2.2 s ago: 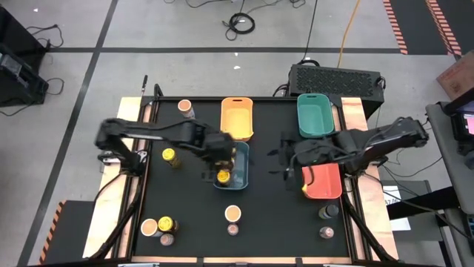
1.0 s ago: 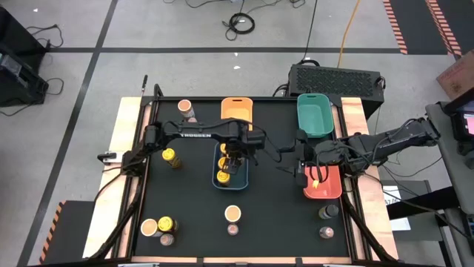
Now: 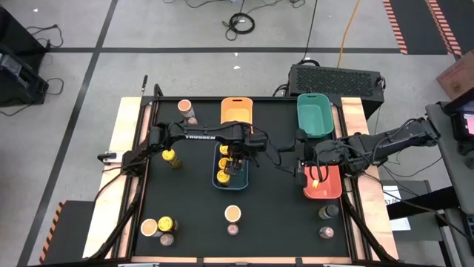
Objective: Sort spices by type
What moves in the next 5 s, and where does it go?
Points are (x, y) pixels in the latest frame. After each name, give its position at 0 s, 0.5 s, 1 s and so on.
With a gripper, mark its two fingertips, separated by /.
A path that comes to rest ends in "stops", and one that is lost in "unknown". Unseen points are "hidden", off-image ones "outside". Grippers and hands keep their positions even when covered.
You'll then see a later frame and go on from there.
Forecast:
left gripper: (235, 167)/(236, 151) (234, 165)/(236, 145) (216, 156)/(218, 137) (196, 154)/(198, 135) (176, 158)/(177, 139) (173, 162)/(170, 144) (172, 162)/(168, 145) (172, 162)/(168, 146) stops
right gripper: (276, 151)/(276, 168) (276, 151)/(275, 168) (271, 153)/(271, 170) (266, 155)/(266, 172) (260, 156)/(261, 174) stops

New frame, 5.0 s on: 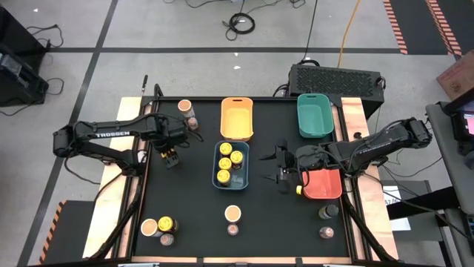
yellow-lidded spice jar: (170, 156) (170, 156) (188, 156) (211, 169) (235, 174) (235, 171) (236, 168) (235, 161) hidden hidden hidden
left gripper: (170, 160)/(167, 148) (170, 160)/(167, 148) (183, 159)/(183, 146) (203, 170)/(207, 158) (229, 177)/(232, 165) (232, 175)/(235, 162) (234, 172)/(237, 159) (234, 165)/(237, 153) (233, 160)/(237, 149) (233, 157)/(237, 145) (233, 156)/(237, 142)

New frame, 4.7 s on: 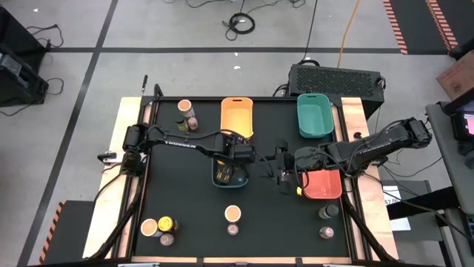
left gripper: (233, 155)/(237, 144) (230, 162)/(235, 147) (226, 174)/(232, 156) (202, 196)/(212, 181) (176, 218)/(189, 207) (160, 230)/(176, 221) (159, 228)/(175, 220) (159, 228)/(174, 220) (160, 227)/(173, 220) (167, 224)/(178, 217) (189, 212)/(198, 203)
right gripper: (258, 159)/(259, 177) (257, 159)/(258, 177) (255, 159)/(255, 177) (250, 167)/(253, 184) (244, 177)/(250, 193) (241, 183)/(249, 198) (241, 183)/(249, 199) (241, 183)/(249, 199) (241, 183)/(249, 199) (244, 182)/(251, 198) (251, 180)/(259, 195)

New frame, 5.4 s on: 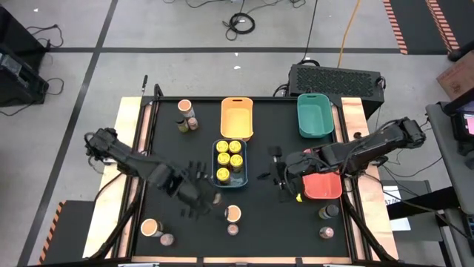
yellow-lidded spice jar: (212, 199) (222, 189) (232, 178) (236, 175) stops
left gripper: (205, 203)/(213, 193) (217, 193)/(223, 182) (230, 182)/(234, 171) (234, 178)/(237, 167) (234, 179)/(237, 166) (234, 179)/(237, 163) (233, 176)/(237, 157) (207, 175)/(210, 155) (194, 165)/(197, 145) (195, 159)/(194, 139) (200, 157)/(199, 139)
right gripper: (257, 178)/(265, 193) (260, 176)/(269, 191) (263, 175)/(272, 189) (264, 174)/(273, 188) (264, 174)/(273, 188) (263, 174)/(273, 188) (263, 174)/(273, 188) (262, 175)/(271, 189) (253, 178)/(261, 194) (240, 190)/(249, 205) (224, 204)/(234, 218)

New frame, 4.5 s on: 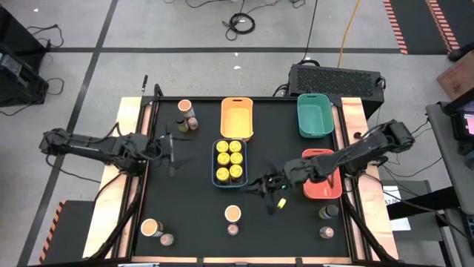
right gripper: (240, 190)/(249, 205) (224, 204)/(234, 218) (225, 206)/(235, 220) (225, 208)/(236, 221) (227, 210)/(236, 221) (228, 208)/(236, 219) (239, 199)/(247, 210) (278, 180)/(285, 191) (304, 162)/(310, 175) (309, 159)/(313, 171) (311, 154)/(315, 167)

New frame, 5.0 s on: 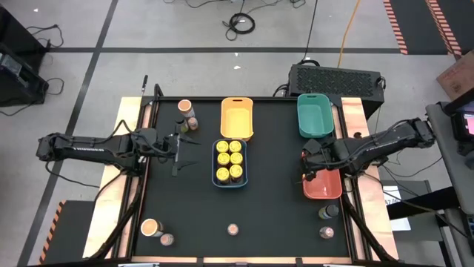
left gripper: (200, 162)/(201, 144) (200, 162)/(201, 144) (200, 162)/(201, 144) (200, 162)/(201, 144) (200, 162)/(201, 144) (187, 125)/(180, 108) (188, 108)/(178, 93) (189, 111)/(180, 96) (190, 113)/(181, 99) stops
right gripper: (311, 154)/(315, 167) (311, 154)/(315, 166) (310, 151)/(315, 168) (276, 169)/(283, 185) (241, 187)/(250, 202) (241, 191)/(250, 207) (242, 194)/(251, 209) stops

